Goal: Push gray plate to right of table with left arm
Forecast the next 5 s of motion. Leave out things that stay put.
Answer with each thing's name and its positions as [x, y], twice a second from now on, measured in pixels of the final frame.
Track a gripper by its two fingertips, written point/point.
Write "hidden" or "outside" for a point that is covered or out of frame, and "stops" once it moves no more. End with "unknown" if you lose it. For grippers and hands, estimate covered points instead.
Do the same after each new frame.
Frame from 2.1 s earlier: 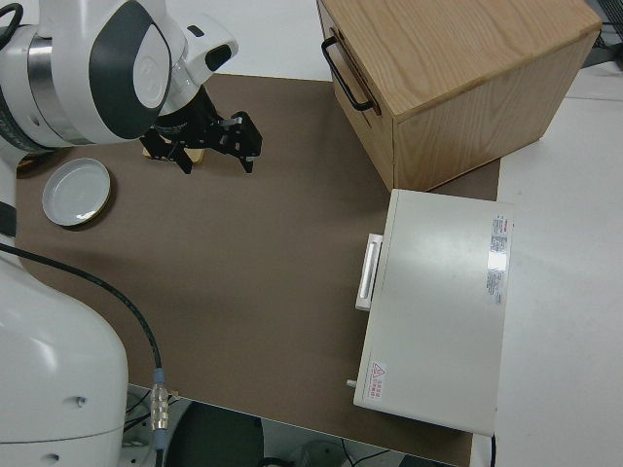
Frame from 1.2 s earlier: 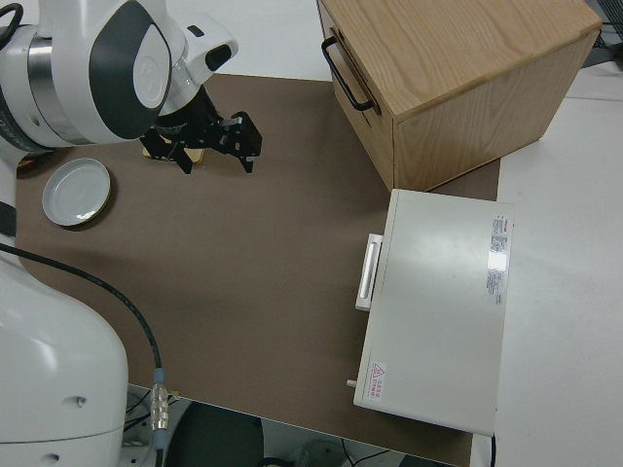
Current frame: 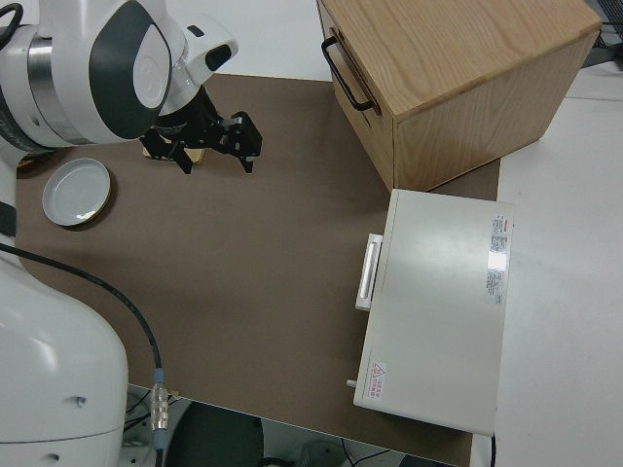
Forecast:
left gripper: outside outside outside outside outside outside [56, 202]/[24, 219] [55, 206]/[32, 218] [54, 209]/[41, 218] [54, 212]/[48, 217] [56, 211]/[51, 215]

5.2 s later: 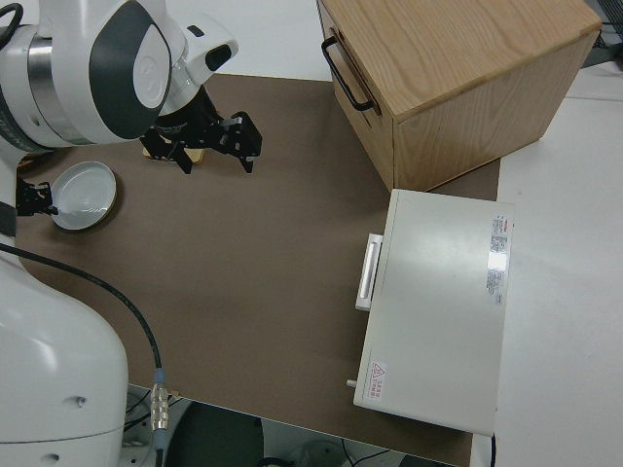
gray plate: [83, 196] [101, 204] [120, 212] [138, 220] [158, 224] [179, 228] [199, 234] [220, 239] [236, 243] [246, 246] [255, 248]
left gripper: [56, 211]/[52, 215] [75, 221]/[70, 224] [93, 230]/[88, 234] [111, 238]/[106, 242] [131, 243]/[126, 247] [151, 248]/[146, 251] [172, 253]/[167, 258] [193, 259]/[188, 264] [210, 263]/[203, 269] [221, 262]/[209, 272] [232, 262]/[215, 275]

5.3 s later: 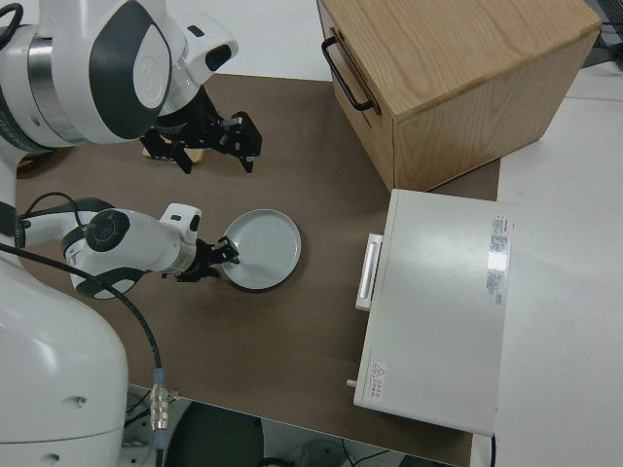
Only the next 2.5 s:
left gripper: [237, 262]/[218, 276] [224, 241]/[190, 261] [166, 202]/[126, 218] outside outside outside

